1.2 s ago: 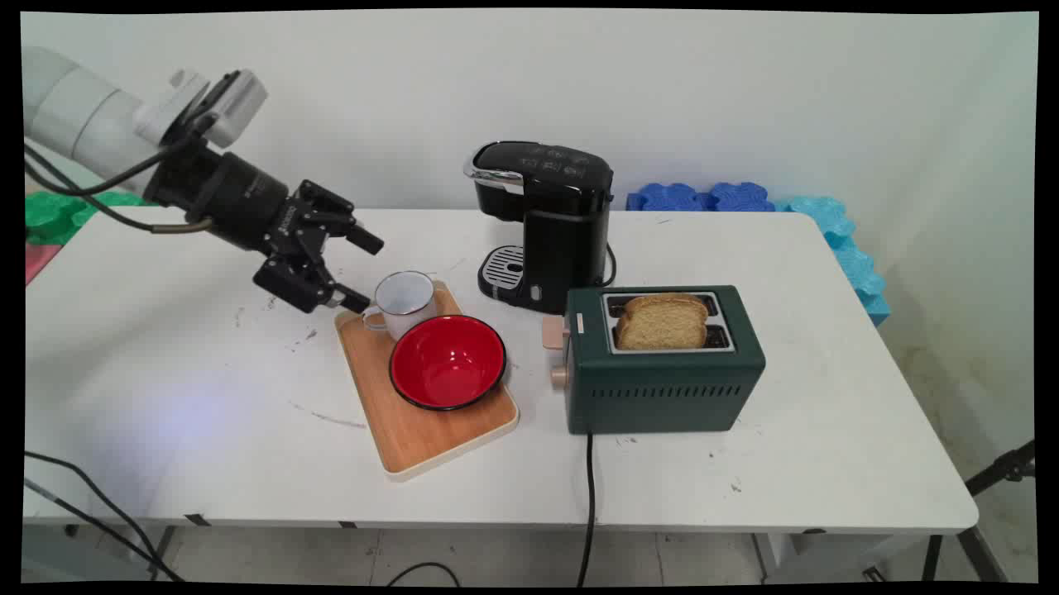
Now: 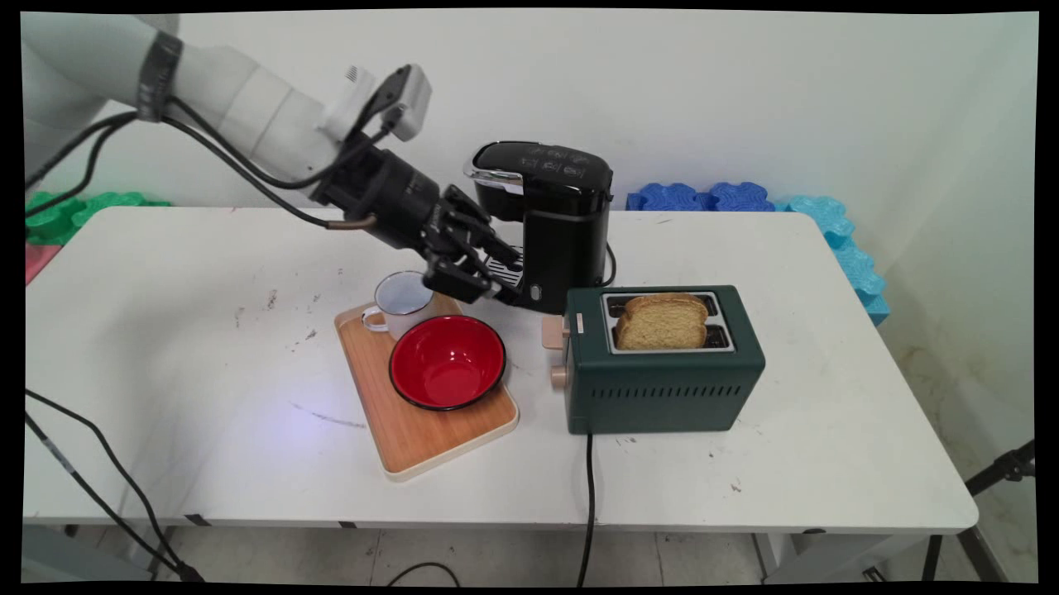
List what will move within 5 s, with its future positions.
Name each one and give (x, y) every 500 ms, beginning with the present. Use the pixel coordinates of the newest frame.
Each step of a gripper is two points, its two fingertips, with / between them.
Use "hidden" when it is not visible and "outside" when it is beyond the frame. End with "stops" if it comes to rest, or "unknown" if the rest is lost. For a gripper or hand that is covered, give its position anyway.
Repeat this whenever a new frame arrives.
toaster lever: (553, 332) (553, 332) (553, 332) (553, 332) (553, 334) (553, 335) (553, 342) (553, 348) (553, 352) stops
robot gripper: (501, 293)/(520, 259) (531, 293)/(535, 286) (536, 302)/(539, 297) (539, 319)/(542, 314) (545, 326)/(548, 321) (551, 330)/(555, 325) (553, 337)/(556, 332) (553, 343)/(556, 338) (553, 347)/(556, 342) stops

